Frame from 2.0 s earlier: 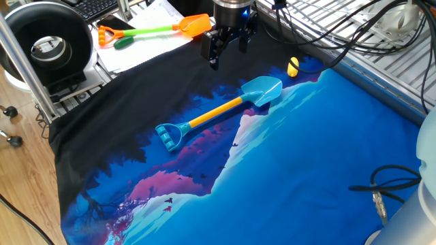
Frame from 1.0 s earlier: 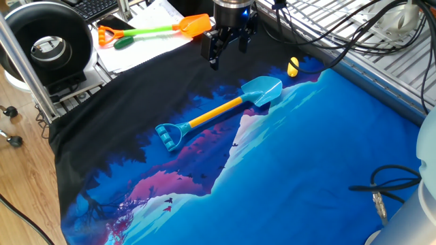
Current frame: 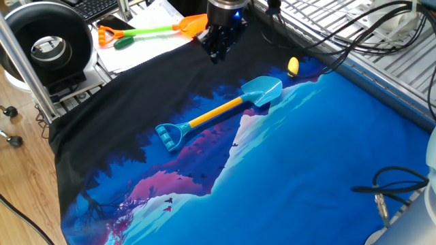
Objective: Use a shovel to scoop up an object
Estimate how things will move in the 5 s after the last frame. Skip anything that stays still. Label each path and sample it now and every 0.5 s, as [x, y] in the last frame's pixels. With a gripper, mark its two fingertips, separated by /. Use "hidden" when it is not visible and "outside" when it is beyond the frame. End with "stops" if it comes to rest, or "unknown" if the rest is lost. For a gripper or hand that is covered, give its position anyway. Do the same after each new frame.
gripper: [214, 61]/[220, 59] [212, 70]/[222, 62] [216, 73]/[217, 57] [220, 77]/[212, 57] [210, 87]/[201, 67] [206, 85]/[196, 62] [204, 90]/[191, 65] [200, 96]/[184, 74] [198, 112]/[184, 94] [200, 125]/[189, 110] [199, 129]/[193, 119]

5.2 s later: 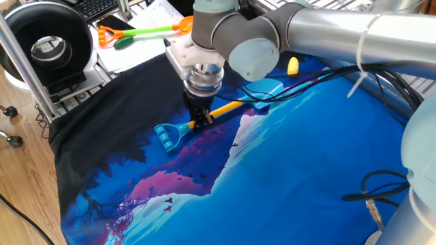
blue toy shovel with yellow shaft: [221, 112] [217, 111] [214, 110] [220, 106] [231, 104] [236, 103] [238, 102] [239, 100] [236, 98] [234, 97] [240, 93]
gripper: [197, 129]/[194, 124] [191, 127]/[190, 124] [191, 120]/[190, 117] [201, 117]/[199, 114] [213, 116]/[211, 113] [216, 115]/[214, 113] [217, 112]/[215, 109] [217, 110]/[215, 107] [217, 109]/[215, 106] [215, 107]/[212, 104] [224, 103]/[221, 101]

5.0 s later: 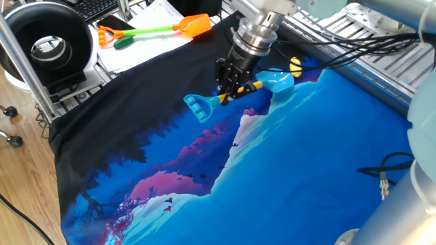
blue toy shovel with yellow shaft: [240, 93] [248, 92] [258, 91] [265, 90] [272, 88] [280, 86] [282, 85] [277, 84] [276, 83] [279, 84] [282, 85]
yellow toy corn: [296, 67] [300, 65] [305, 64] [310, 60] [313, 56] [316, 53] stops
gripper: [223, 103]/[221, 101] [233, 102]/[231, 100] [241, 103]/[239, 101] [248, 103]/[246, 101] [260, 99]/[257, 98] [269, 97]/[267, 96] [271, 97]/[268, 95] [263, 94]/[261, 93] [262, 93]/[260, 92] [265, 94]/[264, 94] [271, 96]/[270, 95]

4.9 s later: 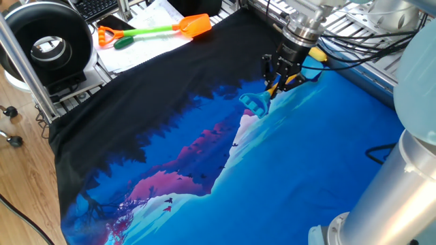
blue toy shovel with yellow shaft: [282, 85] [283, 85] [283, 85] [279, 83] [278, 83] [278, 83] [275, 83] [273, 82] [275, 83] [279, 84] [280, 83]
gripper: [270, 95]/[269, 95] [272, 96]/[271, 95] [272, 96]/[272, 95] [266, 94]/[265, 93] [264, 94]/[264, 93] [264, 94]/[263, 94] [260, 94]/[259, 93] [258, 93]/[258, 92] [261, 94]/[260, 94] [264, 95]/[263, 94] [266, 93]/[266, 93]

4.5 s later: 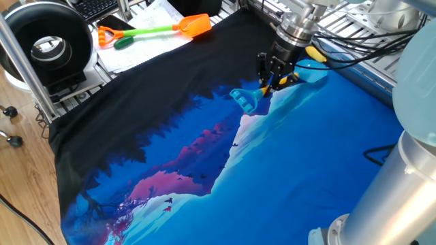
blue toy shovel with yellow shaft: [279, 84] [280, 83] [280, 83] [279, 83] [278, 83] [275, 82] [270, 81] [262, 80] [255, 80] [247, 80] [243, 81]
yellow toy corn: [315, 54] [312, 56] [308, 58] [311, 58] [307, 58] [307, 58] [304, 59] [299, 60] [295, 61] [290, 62] [287, 63]
gripper: [263, 95]/[263, 94] [266, 94]/[266, 93] [267, 94]/[267, 93] [266, 94]/[265, 94] [265, 95]/[264, 95] [261, 95]/[261, 95] [253, 94]/[253, 94] [244, 94]/[244, 93] [234, 93]/[234, 92] [227, 93]/[227, 92] [222, 93]/[222, 92]

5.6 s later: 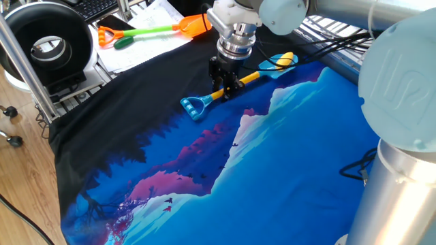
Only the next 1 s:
gripper: [227, 103]/[213, 86] [231, 102]/[217, 86] [243, 95]/[235, 86]

